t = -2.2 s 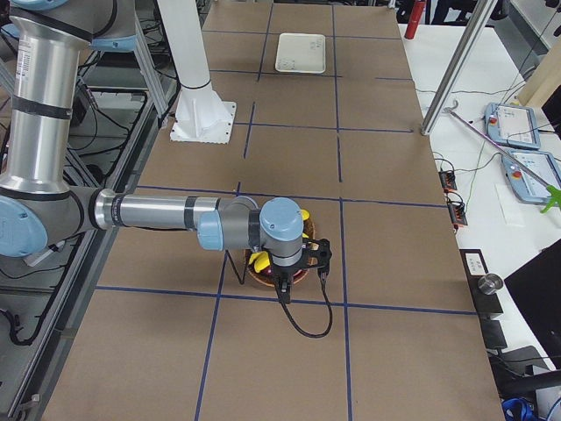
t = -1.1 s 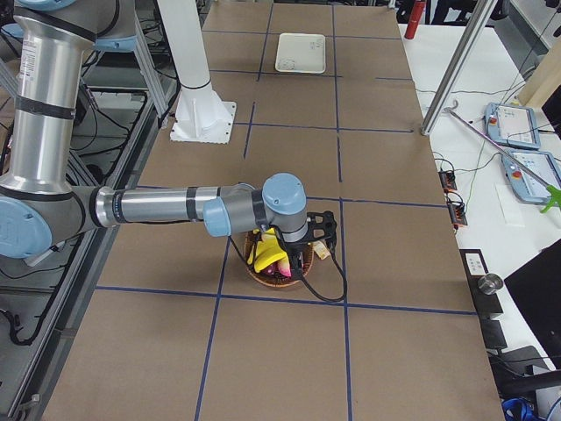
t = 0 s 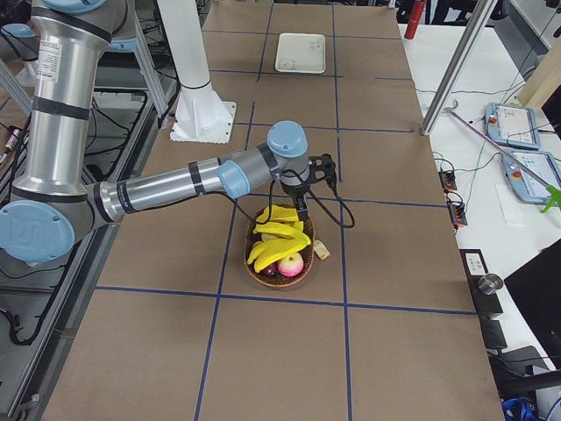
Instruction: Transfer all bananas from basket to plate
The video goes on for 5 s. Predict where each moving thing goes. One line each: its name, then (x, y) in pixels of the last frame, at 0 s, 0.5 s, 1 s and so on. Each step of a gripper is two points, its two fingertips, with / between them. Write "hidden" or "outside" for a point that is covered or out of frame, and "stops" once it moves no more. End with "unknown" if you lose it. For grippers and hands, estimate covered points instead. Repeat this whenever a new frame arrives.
short yellow banana: (283, 214) (283, 214) (283, 214) (283, 214) (283, 214) (283, 214) (283, 214) (283, 214) (283, 215) (285, 208) (288, 197)
robot's right gripper: (297, 190)/(303, 216) (292, 186)/(298, 209) (283, 191)/(287, 213) (277, 201)/(281, 222) (279, 202)/(282, 220) (278, 203)/(282, 220) (277, 207)/(280, 223) (276, 208)/(279, 223) (276, 212)/(278, 225) (277, 213)/(278, 222) (278, 200)/(280, 210)

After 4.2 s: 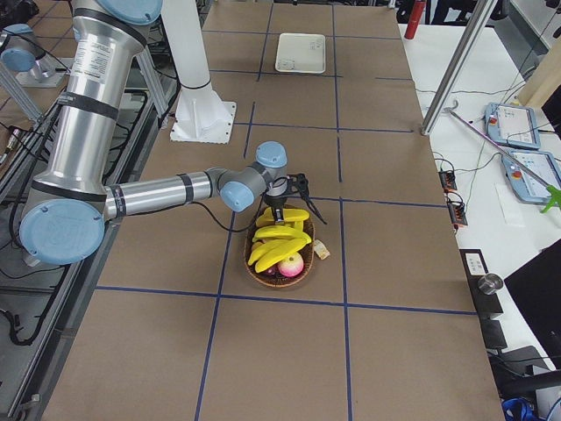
short yellow banana: (283, 215) (286, 204) (289, 193) (293, 181) (302, 166) (307, 153) (312, 141) (311, 130) (309, 119) (309, 106) (308, 92)
robot's left gripper: outside/(295, 5) outside/(295, 5) outside/(295, 5) outside/(296, 4) outside/(307, 2) outside/(315, 2) (321, 8)/(317, 13) (318, 23)/(317, 26) (318, 40)/(317, 40) (315, 53)/(315, 51) (314, 61)/(312, 58)
robot's right gripper: (276, 212)/(278, 224) (277, 210)/(279, 219) (280, 194)/(281, 204) (287, 179)/(289, 189) (297, 165)/(299, 175) (304, 154)/(305, 164) (306, 139)/(307, 148) (302, 131)/(303, 141) (299, 115)/(299, 125) (300, 103)/(301, 113) (301, 90)/(301, 99)

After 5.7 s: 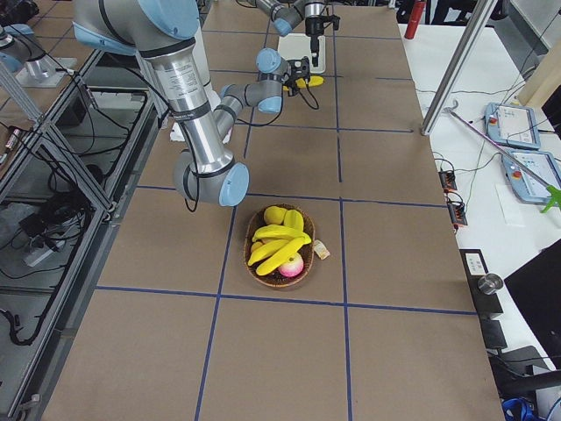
robot's left gripper: (315, 68)/(314, 65) (314, 75)/(313, 73) (313, 78)/(312, 77) (311, 80)/(311, 79) (311, 81)/(310, 80) (311, 82)/(310, 81) (311, 82)/(310, 81) (311, 82)/(311, 81) (311, 82)/(311, 81) (311, 82)/(311, 81) (315, 83)/(315, 83)

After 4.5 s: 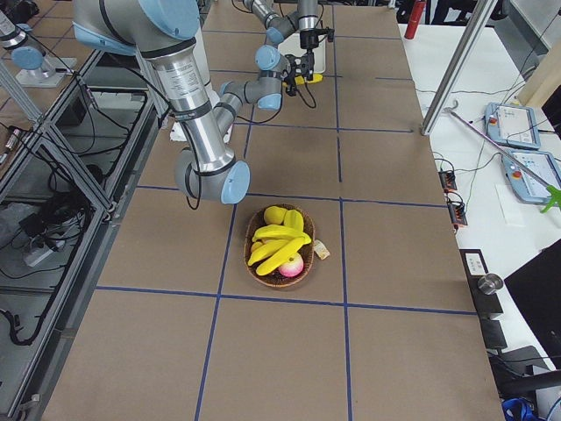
short yellow banana: (304, 78) (309, 74) (314, 70) (308, 60) (298, 47) (297, 36) (302, 37) (303, 36) stops
robot's left gripper: (311, 82)/(311, 81) (314, 83)/(315, 82) (322, 75)/(324, 76) (316, 57)/(318, 60) (309, 45)/(311, 49) (308, 33)/(311, 36) (312, 34)/(315, 37) (314, 32)/(317, 35) (314, 33)/(317, 35) (314, 28)/(319, 34) (320, 21)/(326, 25)
robot's right gripper: (296, 69)/(297, 90) (298, 72)/(298, 93) (301, 79)/(300, 99) (307, 93)/(306, 112) (315, 107)/(315, 124) (316, 113)/(317, 131) (315, 114)/(316, 131) (314, 113)/(316, 131) (314, 113)/(316, 131) (315, 113)/(316, 130) (315, 122)/(316, 141)

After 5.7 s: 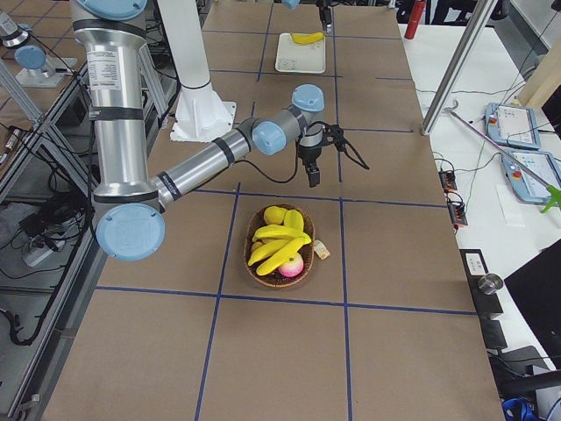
long yellow banana: (281, 232) (281, 232) (281, 232) (281, 232) (281, 232) (282, 232) (285, 227) (290, 213) (301, 192) (311, 168) (321, 143)
robot's left gripper: (325, 31)/(328, 34) (322, 38)/(325, 40) (320, 39)/(323, 41) (319, 39)/(323, 40) (319, 38)/(323, 40) (319, 38)/(323, 40) (319, 39)/(323, 40) (319, 39)/(323, 40) (319, 39)/(323, 41) (319, 43)/(322, 44) (319, 48)/(322, 48)
robot's right gripper: (305, 165)/(312, 185) (288, 193)/(293, 213) (270, 208)/(273, 229) (264, 219)/(267, 239) (266, 225)/(268, 241) (267, 227)/(269, 239) (268, 227)/(269, 235) (272, 214)/(274, 222) (283, 191)/(285, 200) (302, 164)/(303, 173) (306, 136)/(307, 145)

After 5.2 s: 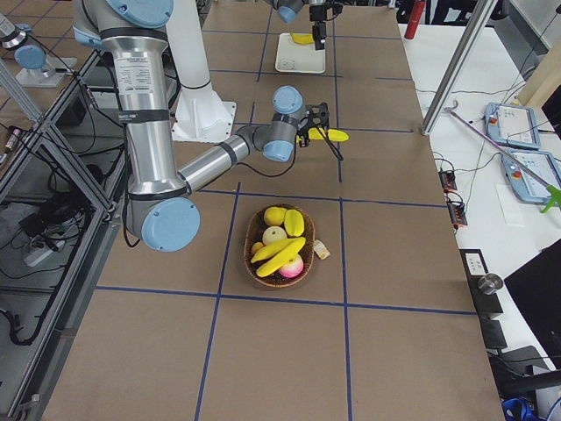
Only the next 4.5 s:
long yellow banana: (324, 134) (323, 116) (320, 101) (317, 95) (313, 88) (311, 85) (311, 85) (312, 85) (314, 83) (323, 72)
robot's left gripper: (317, 51)/(322, 51) (314, 62)/(321, 60) (313, 77)/(320, 74) (314, 85)/(321, 82) (313, 89)/(319, 87) (312, 91)/(318, 90) (314, 92)/(316, 91) (314, 91)/(317, 90) (317, 90)/(320, 89) (328, 77)/(332, 77)
robot's right gripper: (306, 131)/(307, 140) (307, 114)/(307, 123) (303, 96)/(304, 104) (296, 88)/(297, 96) (294, 83)/(295, 92) (295, 82)/(296, 91) (295, 82)/(296, 91) (296, 75)/(297, 95) (298, 77)/(299, 98) (305, 88)/(303, 110)

